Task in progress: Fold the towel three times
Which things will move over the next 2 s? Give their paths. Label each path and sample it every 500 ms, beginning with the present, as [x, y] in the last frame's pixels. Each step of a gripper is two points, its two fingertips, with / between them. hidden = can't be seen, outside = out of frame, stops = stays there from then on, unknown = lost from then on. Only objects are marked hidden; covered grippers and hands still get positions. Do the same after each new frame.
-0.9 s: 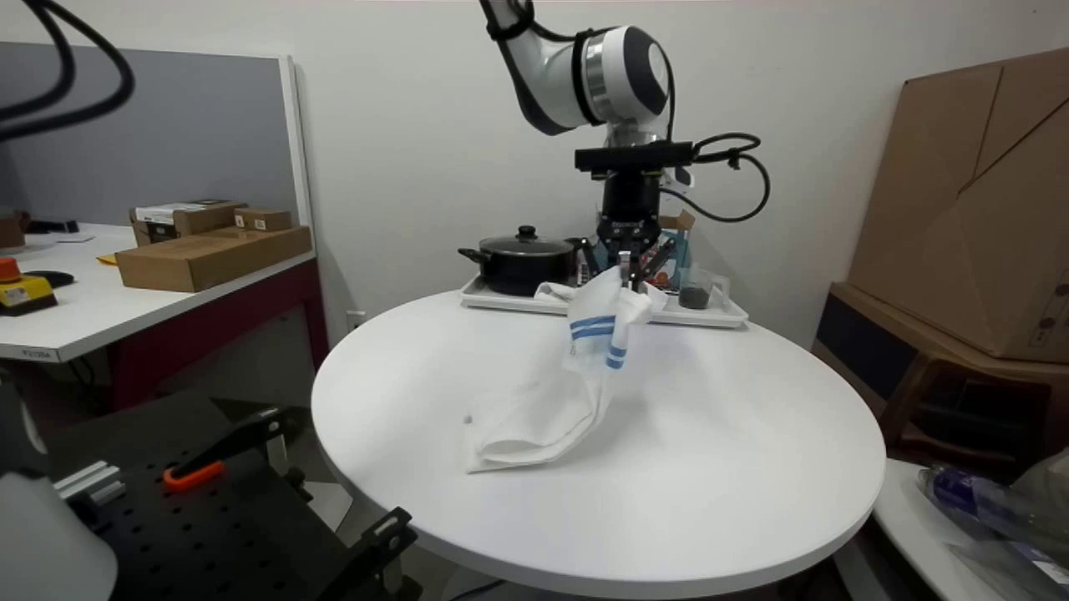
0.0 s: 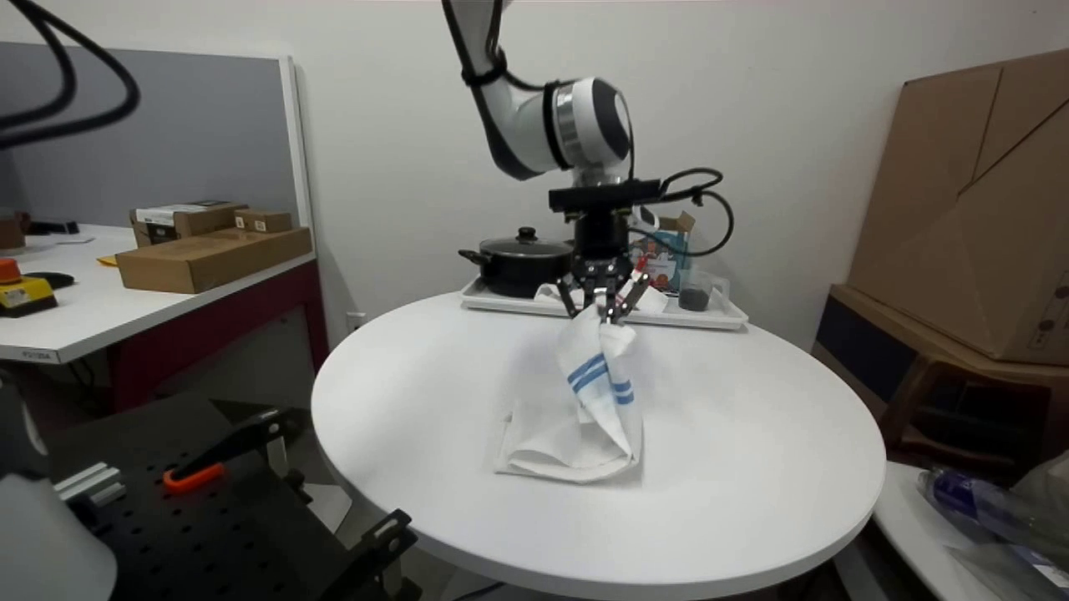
white towel with blue stripes: [578, 412] [558, 440] [551, 448] stops
gripper: [611, 346]/[603, 346] [567, 409]/[558, 410] [576, 409]/[532, 419] [568, 374]/[502, 386] [550, 332]/[485, 331]

